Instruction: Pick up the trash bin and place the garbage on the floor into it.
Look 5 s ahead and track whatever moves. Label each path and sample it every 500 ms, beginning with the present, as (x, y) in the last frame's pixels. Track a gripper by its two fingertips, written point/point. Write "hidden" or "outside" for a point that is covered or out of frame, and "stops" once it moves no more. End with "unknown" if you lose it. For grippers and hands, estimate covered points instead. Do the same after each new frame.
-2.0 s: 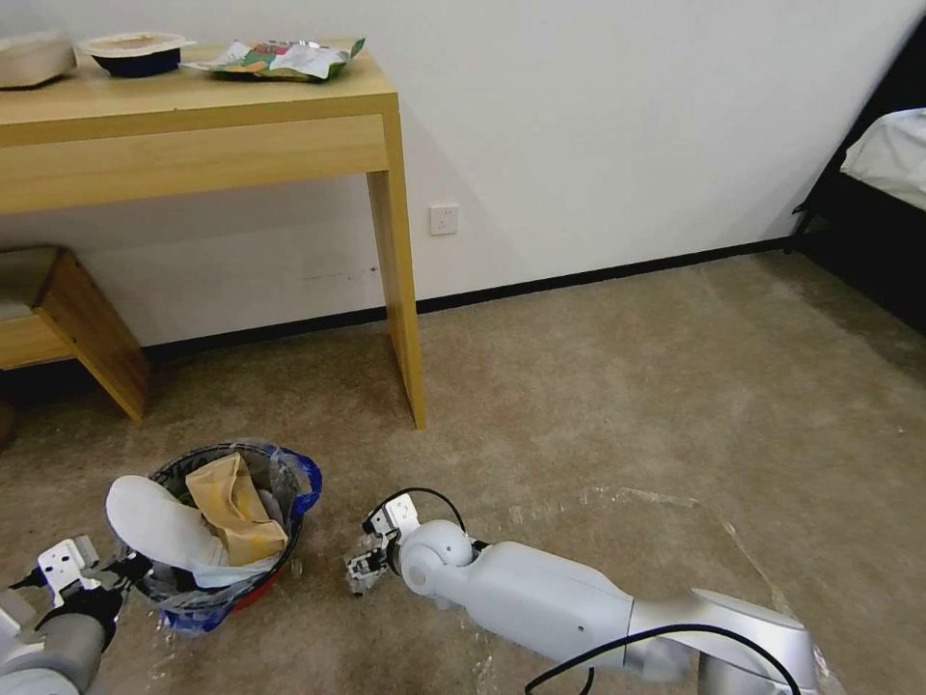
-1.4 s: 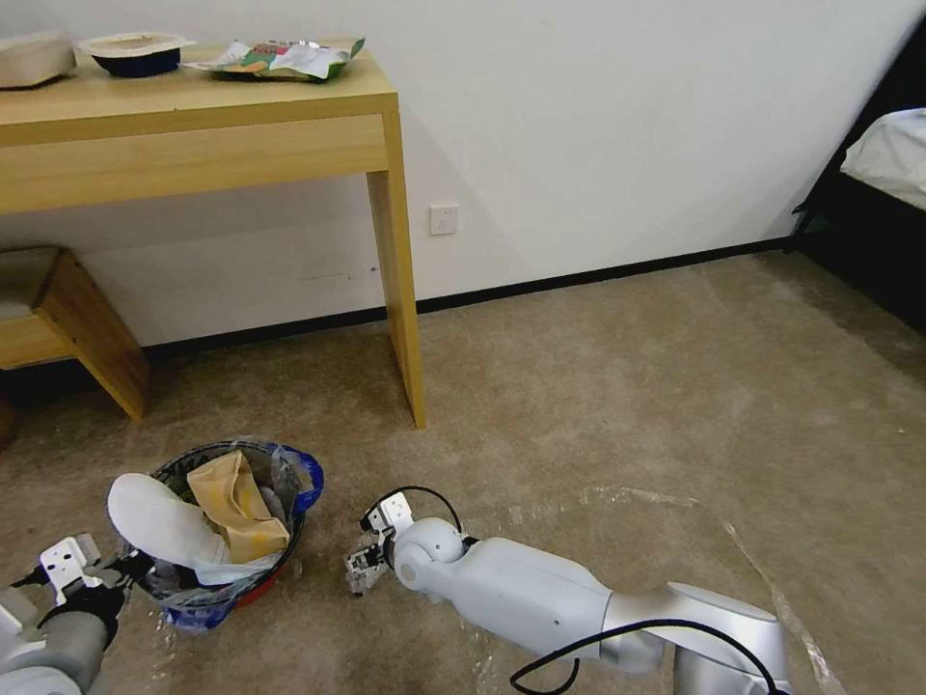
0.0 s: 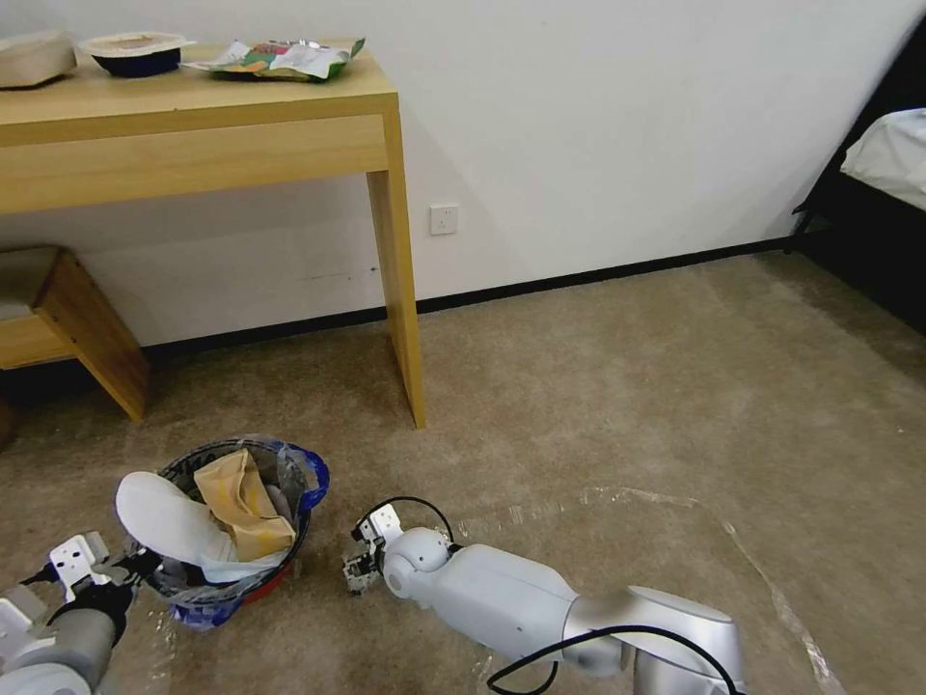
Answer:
crumpled clear plastic wrapper: (365, 565) (366, 565) (368, 566) (367, 567) (362, 550) (364, 517) (361, 456) (335, 393) (300, 404) (270, 458) (262, 493)
robot's left gripper: (157, 527)/(158, 527) (157, 526)/(158, 525) (158, 526)/(159, 526) (162, 526)/(163, 525) (163, 528)/(163, 527) (162, 528)/(163, 527) (169, 523)/(169, 523) (172, 523)/(173, 523) stops
robot's right gripper: (387, 537)/(349, 561) (375, 540)/(349, 557) (381, 546)/(371, 552) (375, 549)/(375, 549) (364, 548)/(364, 548) (369, 507)/(369, 507) (369, 440)/(369, 440) (340, 371)/(340, 371) (298, 356)/(298, 356) (262, 434)/(262, 434) (269, 481)/(269, 481)

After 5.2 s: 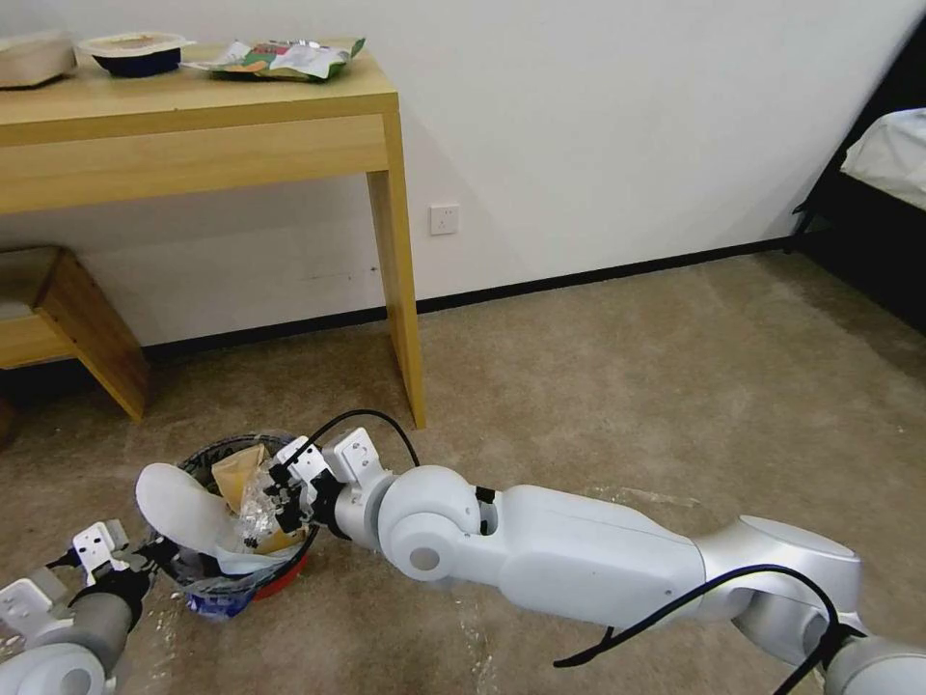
crumpled clear plastic wrapper: (265, 502) (268, 513) (271, 506) (272, 502) (267, 506) (262, 511) (258, 513) (260, 514) (258, 517) stops
robot's right gripper: (270, 487)/(269, 487) (276, 494)/(276, 494) (288, 489)/(288, 489) (294, 476)/(280, 485) (303, 474)/(257, 505) (294, 476)/(251, 505) (294, 472)/(252, 501) (298, 470)/(256, 499) (293, 480)/(257, 505) (282, 484)/(247, 509) (286, 488)/(254, 511)

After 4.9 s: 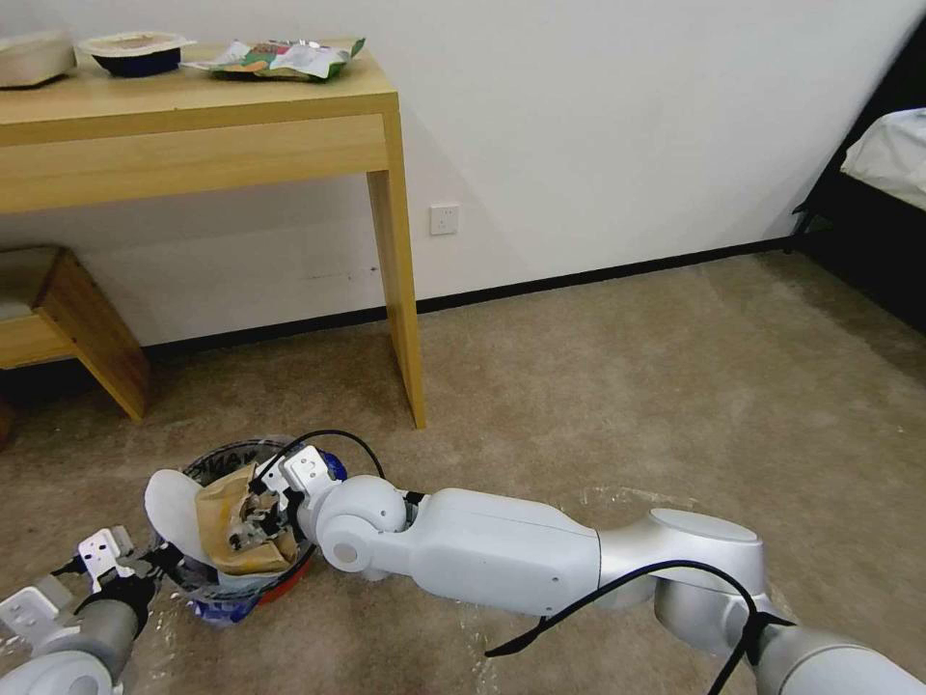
crumpled clear plastic wrapper: (255, 523) (258, 521) (261, 520) (265, 518) (260, 521) (252, 536) (256, 528) (264, 524) (272, 520) (273, 517) (259, 523)
robot's right gripper: (282, 486)/(249, 510) (285, 492)/(254, 514) (292, 485)/(249, 515) (312, 468)/(258, 506) (303, 470)/(251, 507) (293, 476)/(239, 516) (304, 468)/(252, 507) (313, 464)/(260, 506) (322, 457)/(269, 499) (331, 451)/(276, 493) (313, 453)/(256, 496)

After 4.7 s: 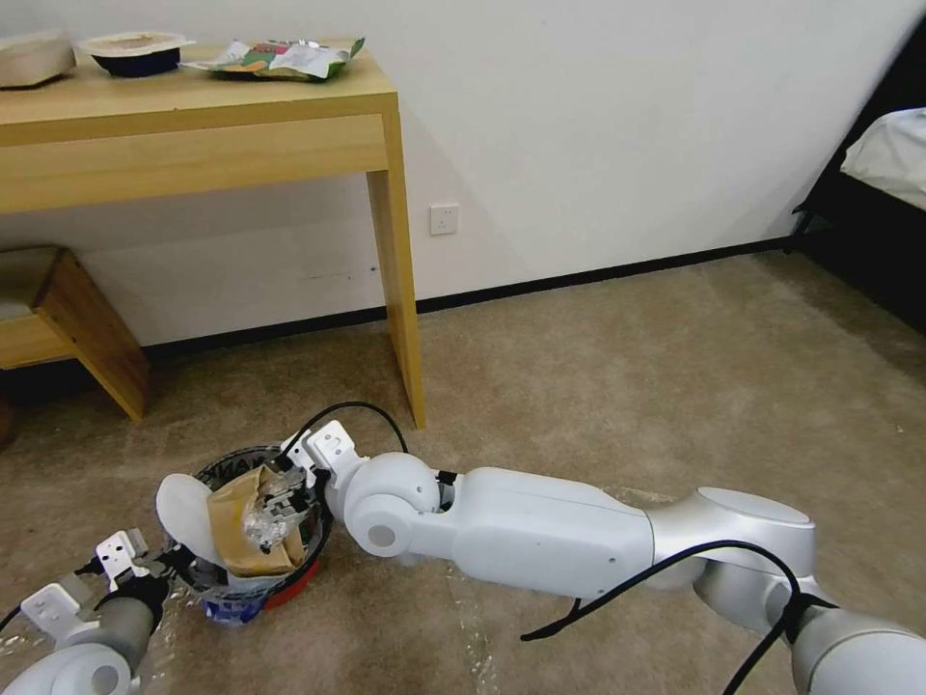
crumpled clear plastic wrapper: (272, 515) (250, 528) (249, 532) (258, 528) (265, 527) (271, 526) (279, 533) (283, 532) (277, 519) stops
robot's right gripper: (323, 453)/(268, 494) (304, 457)/(246, 501) (300, 467)/(244, 512) (311, 468)/(257, 511) (327, 467)/(272, 511) (336, 467)/(279, 506) (341, 483)/(285, 524) (346, 487)/(290, 529) (338, 451)/(280, 490) (335, 444)/(276, 483) (327, 340)/(256, 364)

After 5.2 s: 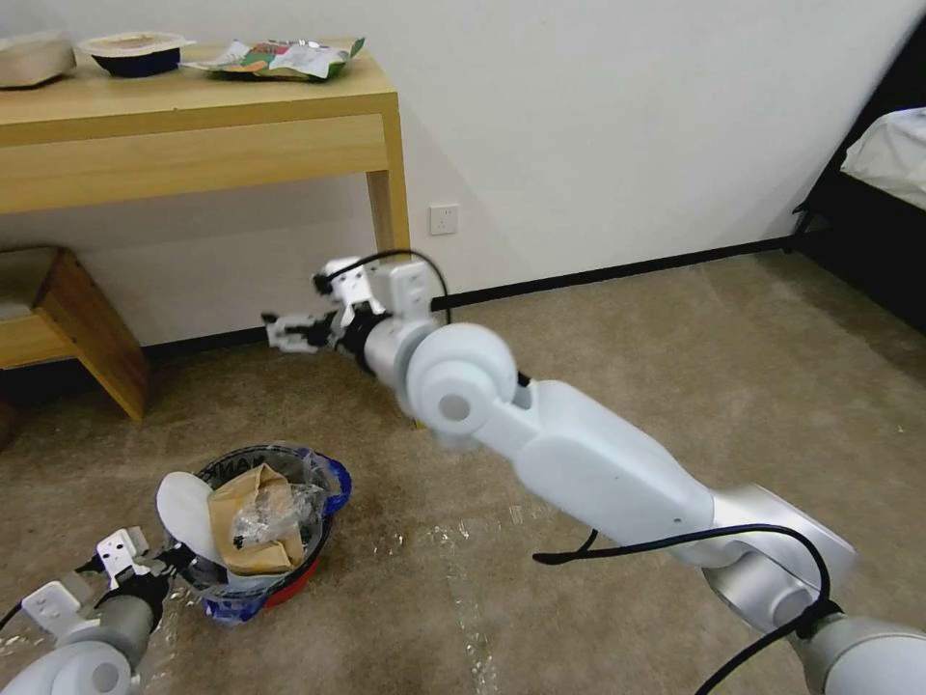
red trash bin with plastic liner: (259, 533) (252, 535) (246, 537) (246, 537) (257, 534) (268, 531) (268, 537) (271, 540) (278, 535) stops
crumpled clear plastic wrapper: (271, 515) (263, 518) (256, 521) (254, 521) (261, 518) (268, 514) (268, 520) (273, 521) (289, 509) stops
robot's left gripper: (193, 526)/(194, 525) (185, 528)/(186, 528) (175, 532)/(175, 531) (173, 530)/(174, 529) (192, 528)/(193, 528) (205, 542)/(206, 541) (210, 556)/(211, 555) (204, 564)/(214, 552) (189, 565)/(217, 535) (183, 553)/(215, 523) (173, 548)/(213, 520)
robot's right gripper: (337, 303)/(264, 321) (397, 236)/(328, 239) (514, 183)/(454, 177) (636, 173)/(571, 173) (660, 200)/(596, 199) (667, 210)/(604, 208) (669, 216)/(607, 214) (666, 220)/(604, 219) stops

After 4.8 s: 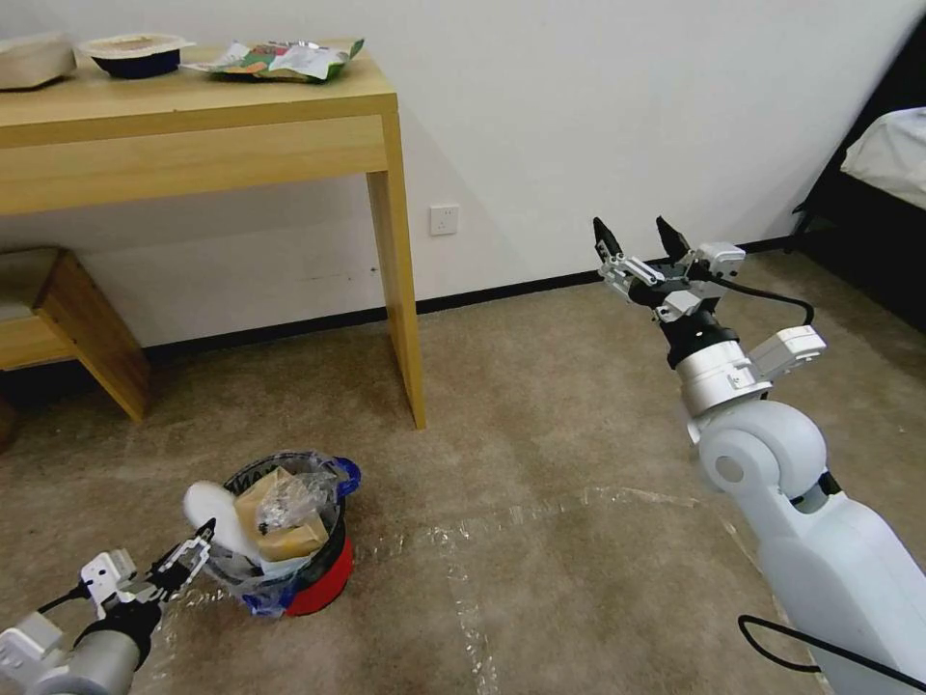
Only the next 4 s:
robot's left gripper: (178, 550)/(214, 522) (165, 548)/(210, 522) (137, 524)/(194, 499) (104, 484)/(191, 462) (79, 452)/(179, 443) (156, 429)/(244, 428) (200, 429)/(280, 430) stops
robot's right gripper: (664, 221)/(601, 220) (670, 223)/(607, 222) (689, 239)/(625, 237) (708, 278)/(637, 280) (823, 337)/(724, 329) (816, 384)/(718, 371) (724, 413)/(642, 407) (699, 421)/(622, 417) (737, 410)/(654, 404)

